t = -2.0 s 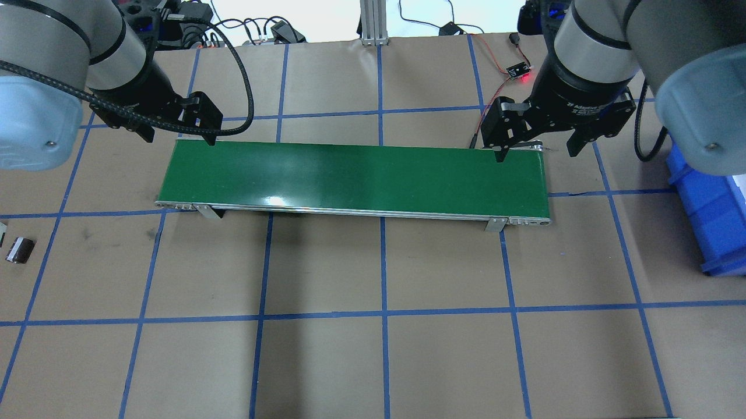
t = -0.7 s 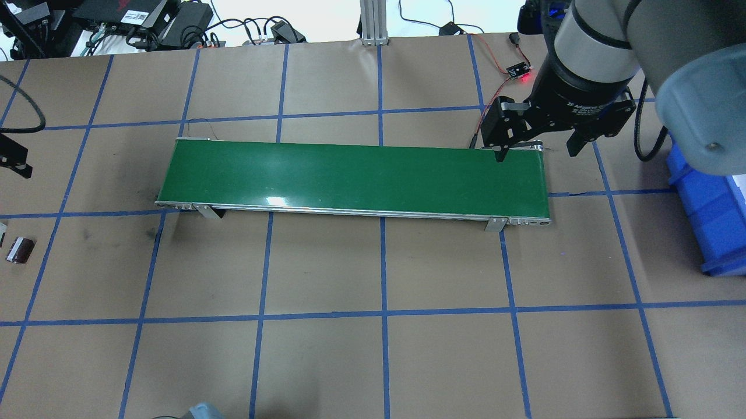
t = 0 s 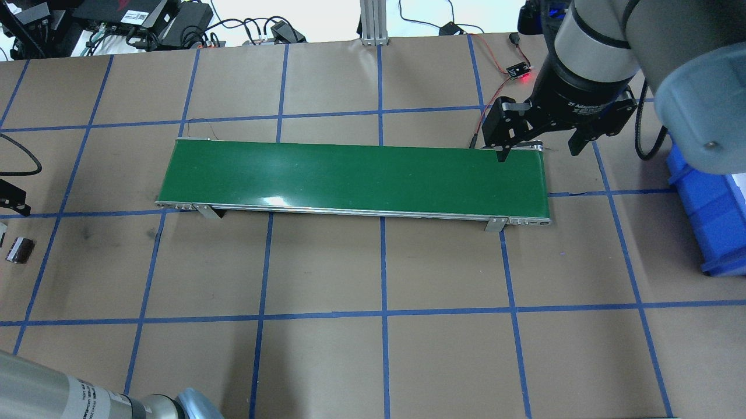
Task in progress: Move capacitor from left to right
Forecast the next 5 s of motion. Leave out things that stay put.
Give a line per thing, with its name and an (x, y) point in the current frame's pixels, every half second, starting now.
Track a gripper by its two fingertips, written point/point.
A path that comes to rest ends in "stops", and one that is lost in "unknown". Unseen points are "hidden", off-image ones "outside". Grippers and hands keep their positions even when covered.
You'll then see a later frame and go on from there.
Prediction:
small dark cylindrical capacitor: (20, 250) (20, 250) (20, 250) (20, 250) (21, 251) (35, 233) (58, 201) (81, 169) (143, 142) (165, 154) (187, 167)
robot's left gripper: outside/(26, 212) (2, 235)/(44, 227) outside/(39, 240) (3, 244)/(42, 245) (10, 247)/(44, 249) (21, 250)/(35, 251) (12, 224)/(27, 224) (92, 147)/(107, 150) (156, 132)/(170, 134) (178, 152)/(191, 153) (178, 165)/(197, 162)

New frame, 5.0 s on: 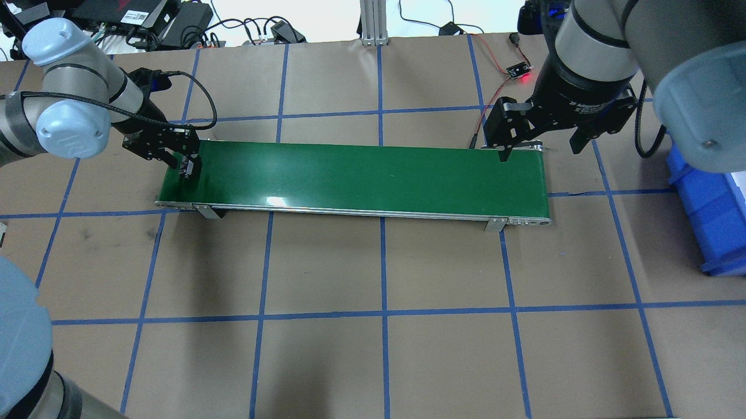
small dark cylindrical capacitor: (188, 168) (209, 168) (231, 168) (252, 168) (273, 169) (294, 170) (313, 170) (335, 171) (357, 172) (377, 173) (397, 174)
robot's left gripper: (177, 165)/(198, 162) (127, 153)/(173, 149) (27, 169)/(76, 167) outside outside/(17, 173) (61, 129)/(117, 124) (134, 117)/(189, 120) (154, 117)/(208, 122) stops
robot's right gripper: (505, 155)/(571, 148) (504, 153)/(570, 146) (502, 151)/(568, 144) (501, 147)/(565, 140) (491, 139)/(549, 133) (498, 139)/(548, 134) (496, 150)/(542, 147) (489, 156)/(534, 154) (480, 159)/(523, 158) stops

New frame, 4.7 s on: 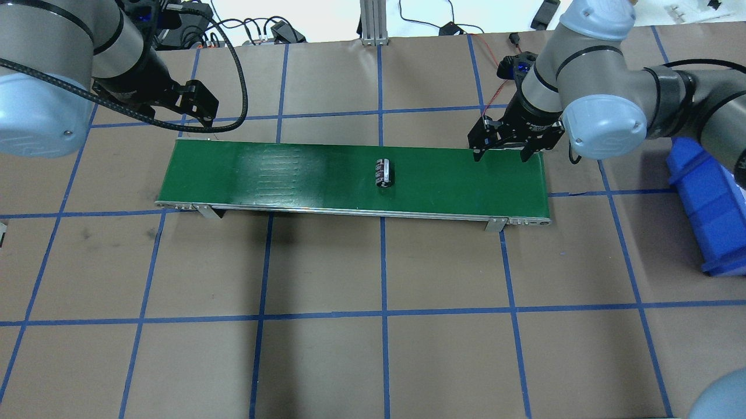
small dark cylindrical capacitor: (384, 173) (404, 174) (424, 174) (445, 175) (467, 176) (486, 175) (510, 173) (579, 151) hidden hidden hidden
robot's right gripper: (479, 156)/(523, 157) (479, 154)/(522, 155) (472, 154)/(515, 156) (465, 156)/(507, 158) (463, 161)/(504, 164) (477, 168)/(516, 168) (501, 178)/(518, 176) (550, 148)/(566, 146) (701, 131)/(720, 127) outside outside

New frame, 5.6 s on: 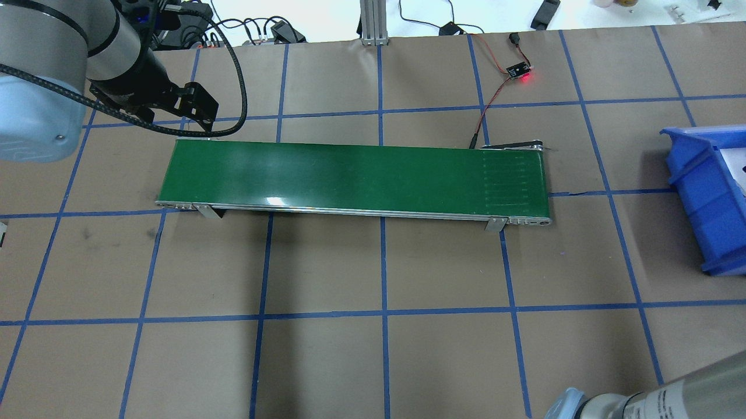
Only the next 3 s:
robot's left gripper: (154, 121)/(209, 126) (154, 121)/(208, 127) (156, 126)/(210, 134) (157, 126)/(212, 134) (158, 126)/(212, 134) (160, 126)/(214, 134) (176, 127)/(229, 132)
robot's right gripper: outside (680, 147)/(736, 131) (555, 143)/(617, 131) (541, 142)/(605, 132) stops

